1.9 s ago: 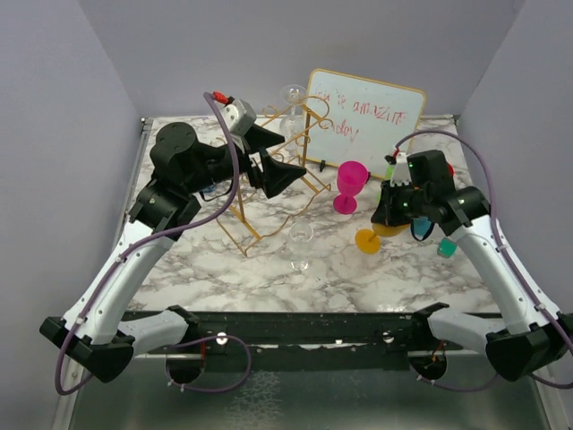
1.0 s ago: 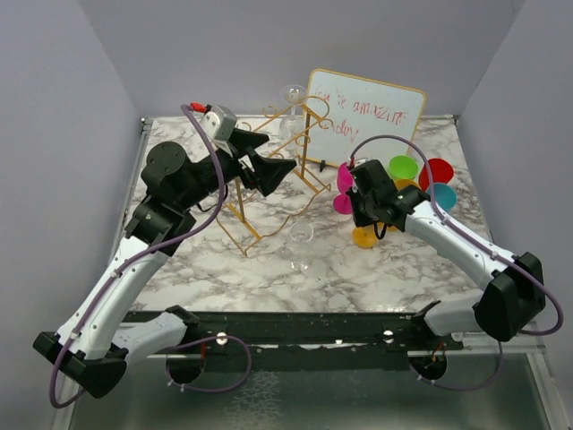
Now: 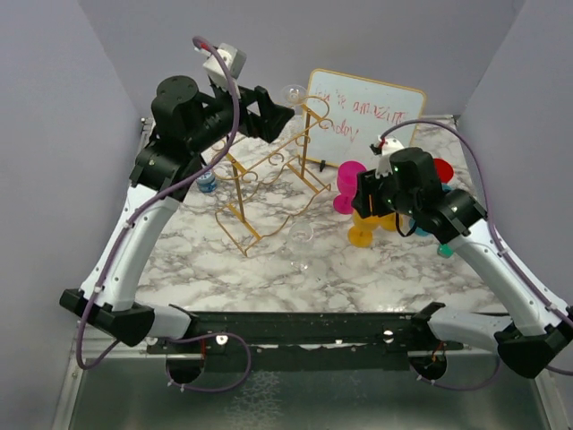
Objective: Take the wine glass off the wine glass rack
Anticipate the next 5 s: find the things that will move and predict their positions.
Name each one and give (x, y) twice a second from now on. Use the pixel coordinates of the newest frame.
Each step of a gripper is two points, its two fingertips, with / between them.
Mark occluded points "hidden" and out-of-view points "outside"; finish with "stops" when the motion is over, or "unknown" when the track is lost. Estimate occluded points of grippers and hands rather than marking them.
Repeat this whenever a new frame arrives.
clear wine glass: (293, 120) (293, 120) (293, 120) (293, 120) (294, 117) (299, 102) (294, 93) (291, 89) (287, 84) (277, 71) (300, 95)
robot's left gripper: (262, 95)/(293, 110) (259, 82)/(282, 85) (272, 89)/(289, 90) (281, 96)/(290, 96) (286, 96)/(289, 96) (289, 91)/(289, 91) (284, 87)/(284, 87) (281, 81)/(281, 81) (277, 77)/(277, 77) (265, 67)/(265, 67) (288, 96)/(288, 96)
robot's right gripper: (353, 202)/(372, 196) (351, 206)/(370, 202) (347, 214)/(365, 211) (345, 219)/(362, 215) (344, 219)/(361, 216) (344, 219)/(361, 216) (344, 219)/(361, 216) (344, 219)/(361, 216) (344, 219)/(362, 216) (336, 203)/(353, 200) (353, 137)/(363, 136)

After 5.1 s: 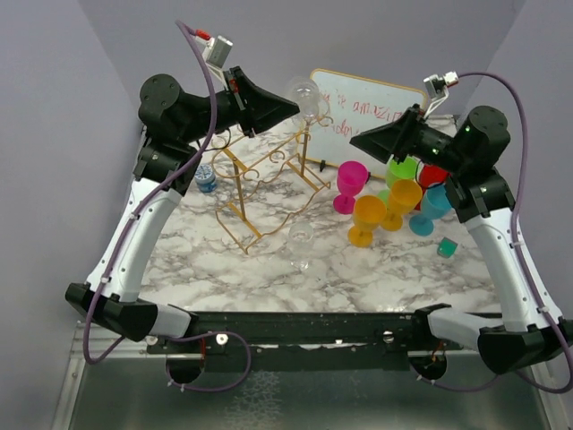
clear wine glass: (304, 100) (323, 117) (342, 133) (345, 146) (345, 146) (346, 146) (338, 169) (337, 190) (340, 202) (338, 200) (344, 200)
robot's left gripper: (297, 104)/(297, 104) (325, 130)/(325, 130) (342, 142)/(342, 142) (343, 145)/(346, 152) (345, 159)/(346, 161) (344, 164)/(344, 164) (329, 193)/(329, 193) (315, 225)/(315, 225) (307, 233)/(307, 233) (299, 227)/(299, 227) (302, 223)/(302, 223)
robot's right gripper: (353, 138)/(360, 134) (362, 153)/(366, 141) (360, 150)/(360, 150) (359, 158)/(359, 158) (358, 160)/(358, 160) (358, 164)/(360, 155) (360, 145)/(365, 142) (368, 163)/(363, 158) (371, 180)/(364, 174) (374, 182)/(365, 179) (373, 191)/(365, 184)

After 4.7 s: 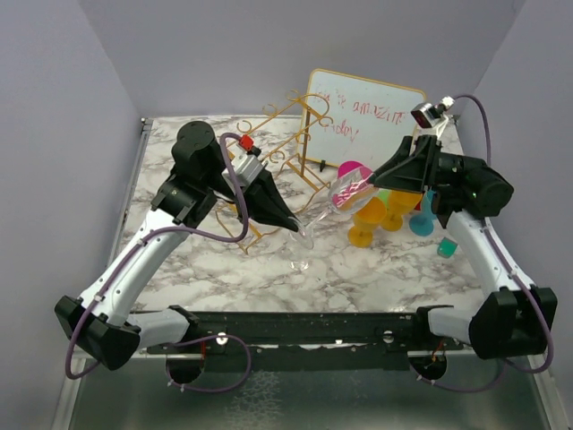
clear wine glass: (341, 199) (347, 200) (350, 201) (353, 203) (357, 205) (356, 204) (361, 189) (371, 209) (360, 227) (355, 244) (357, 249)
robot's left gripper: (300, 225)/(300, 225) (304, 223)/(304, 223) (303, 222)/(302, 223) (315, 198)/(302, 231) (308, 187)/(305, 224) (300, 196)/(298, 234) (284, 171)/(296, 207) (277, 150)/(296, 183) (276, 142)/(298, 170) (262, 134)/(290, 159) (268, 128)/(296, 150)
robot's right gripper: (374, 182)/(365, 180) (370, 188)/(365, 184) (372, 192)/(370, 190) (373, 200)/(371, 198) (378, 205)/(377, 202) (375, 204)/(374, 202) (372, 187)/(373, 185) (375, 197)/(377, 196) (347, 233)/(349, 231) (343, 247)/(345, 245) (342, 254)/(345, 252)

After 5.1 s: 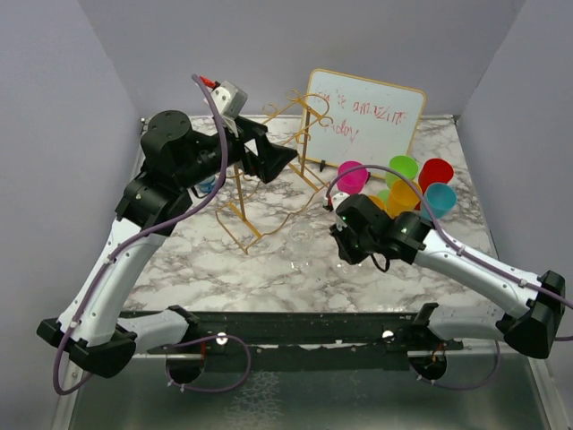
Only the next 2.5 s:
robot's left gripper: (270, 129)/(297, 151) (276, 133)/(301, 154) (272, 128)/(299, 147) (223, 92)/(262, 102) (133, 152)/(169, 141) (139, 177)/(173, 164)
robot's right gripper: (343, 254)/(345, 252) (338, 251)/(351, 241) (340, 208)/(370, 192) (384, 135)/(422, 134) (409, 131)/(443, 137) (405, 144)/(440, 151)

